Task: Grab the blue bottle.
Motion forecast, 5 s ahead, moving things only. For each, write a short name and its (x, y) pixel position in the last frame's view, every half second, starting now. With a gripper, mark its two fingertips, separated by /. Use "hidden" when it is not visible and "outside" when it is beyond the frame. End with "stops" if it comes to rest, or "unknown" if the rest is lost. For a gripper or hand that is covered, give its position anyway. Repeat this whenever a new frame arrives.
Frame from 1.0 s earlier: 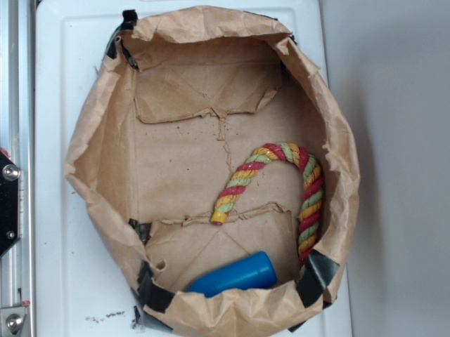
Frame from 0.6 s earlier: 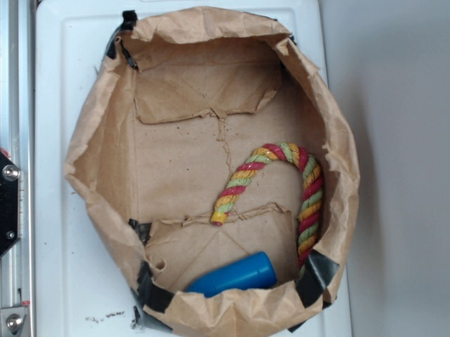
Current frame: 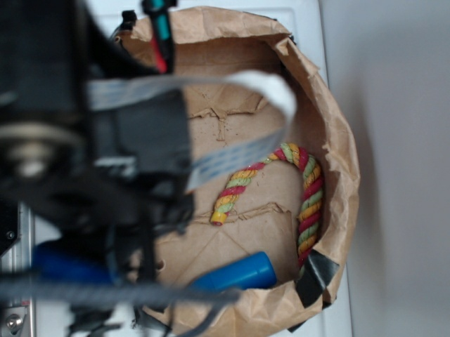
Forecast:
blue plastic bottle: (228, 282) (228, 282) (228, 282) (228, 282) (228, 282) (228, 282) (228, 282) (228, 282) (228, 282) (225, 279) (208, 231)
black robot gripper: (116, 298)/(130, 165) (201, 265)/(212, 159) (224, 271)/(235, 179) (196, 273)/(210, 178) (169, 268)/(185, 173) (183, 269)/(194, 182) (206, 281)/(211, 203) (229, 293)/(228, 223) (246, 298)/(238, 254) (244, 294)/(234, 255) (243, 244)/(228, 203)

